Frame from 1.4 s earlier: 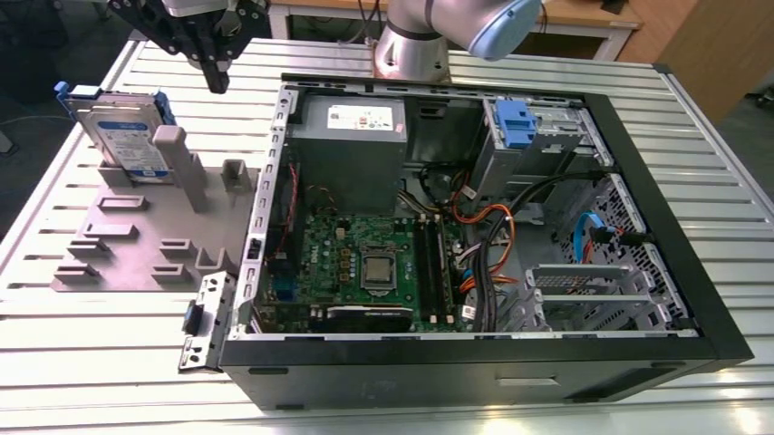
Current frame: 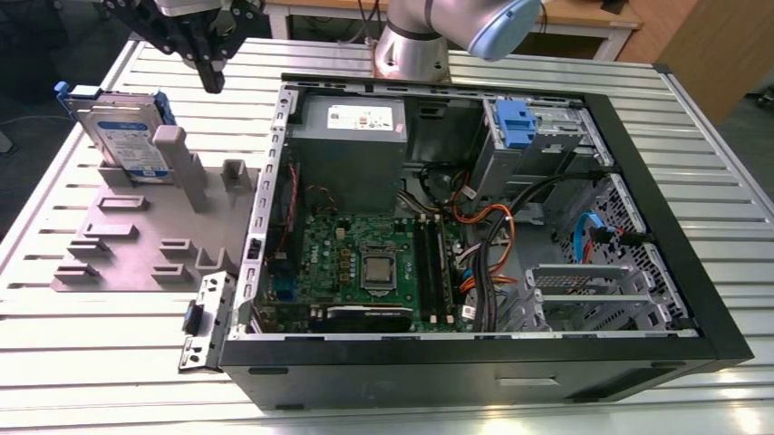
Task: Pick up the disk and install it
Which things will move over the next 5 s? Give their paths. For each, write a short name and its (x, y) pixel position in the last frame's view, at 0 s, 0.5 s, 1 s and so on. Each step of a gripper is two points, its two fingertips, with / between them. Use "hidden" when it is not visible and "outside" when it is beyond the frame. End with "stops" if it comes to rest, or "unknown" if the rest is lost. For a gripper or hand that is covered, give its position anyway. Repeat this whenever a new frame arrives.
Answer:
gripper: (223, 91)/(222, 91) (213, 90)/(212, 90) (206, 90)/(205, 90) (202, 90)/(201, 90) (198, 90)/(197, 90) (194, 90)/(194, 90) (190, 90)/(190, 90) (187, 90)/(186, 90) (186, 90)/(185, 90) stops

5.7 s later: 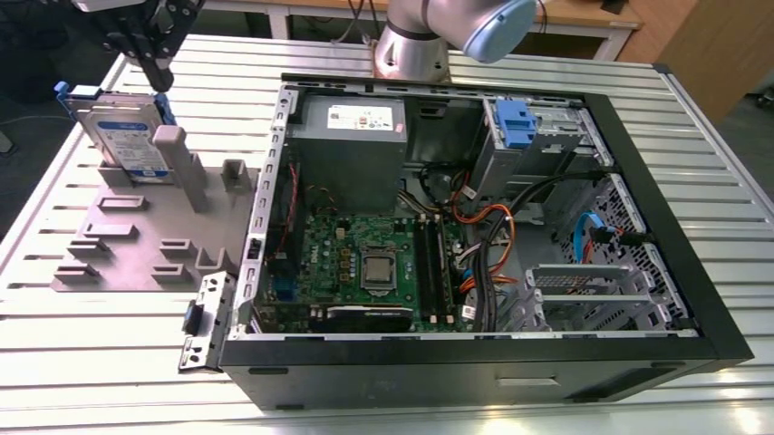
gripper: (172, 89)/(171, 89) (163, 88)/(163, 88) (157, 88)/(156, 88) (154, 88)/(153, 88) (153, 88)/(153, 88) (150, 88)/(149, 87) (147, 87)/(146, 87) (146, 87)/(145, 87) (144, 87)/(143, 87) stops

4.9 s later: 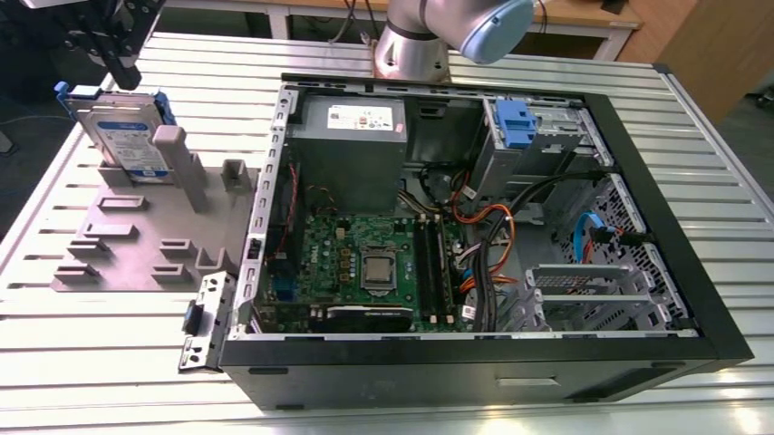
gripper: (139, 87)/(139, 87) (138, 87)/(138, 87) (135, 87)/(135, 87) (133, 87)/(132, 87) (130, 87)/(129, 87) (129, 87)/(128, 87) (128, 87)/(127, 87) (126, 87)/(125, 87) (119, 85)/(118, 85) (108, 83)/(107, 83) (103, 84)/(102, 83)

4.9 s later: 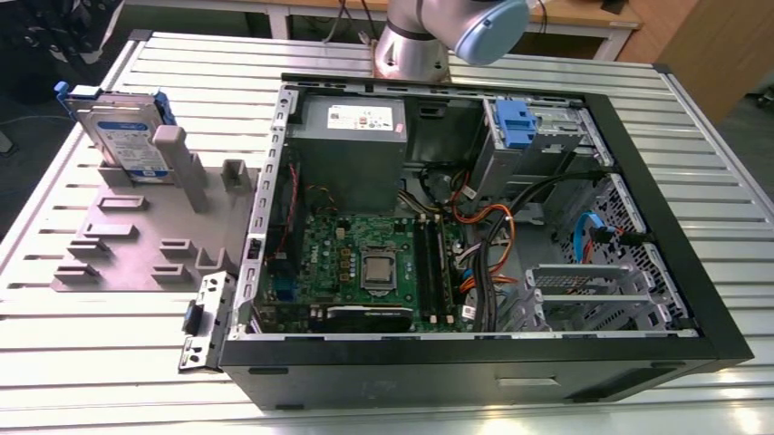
gripper: (104, 83)/(103, 83) (99, 82)/(99, 82) (90, 80)/(89, 80) (83, 78)/(82, 77) stops

